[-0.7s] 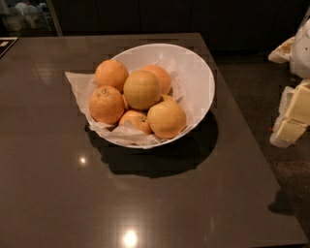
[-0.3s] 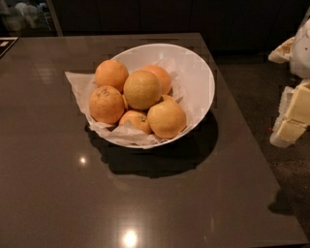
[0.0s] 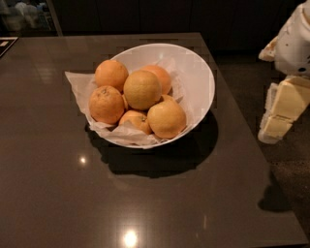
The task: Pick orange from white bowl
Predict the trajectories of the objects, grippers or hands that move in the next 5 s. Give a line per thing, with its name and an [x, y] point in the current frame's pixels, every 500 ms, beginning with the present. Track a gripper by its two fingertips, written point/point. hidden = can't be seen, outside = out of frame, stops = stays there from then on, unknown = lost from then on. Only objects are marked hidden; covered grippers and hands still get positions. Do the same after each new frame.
white gripper with cream fingers: [267, 139]/[262, 57] [260, 137]/[255, 55] [239, 133]/[237, 54] [213, 132]/[215, 55] [201, 135]/[204, 61] [194, 137]/[198, 66] [189, 138]/[193, 68] [184, 136]/[188, 69] [179, 132]/[183, 68] [173, 132]/[178, 69] [170, 132]/[174, 70]

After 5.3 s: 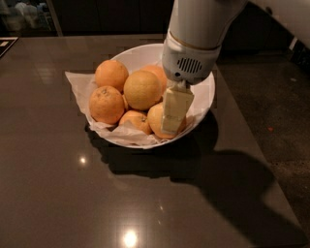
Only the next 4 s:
yellowish orange: [167, 119] [167, 119] [167, 119] [167, 119] [167, 119] [167, 118] [173, 110] [181, 100] [187, 97]
white gripper with cream fingers: [169, 132]/[172, 71] [168, 131]/[171, 74] [169, 132]/[170, 80] [169, 134]/[170, 90] [168, 135]/[169, 102] [168, 133]/[170, 101] [175, 126]/[177, 92] [184, 119]/[186, 82] [192, 117]/[193, 77]

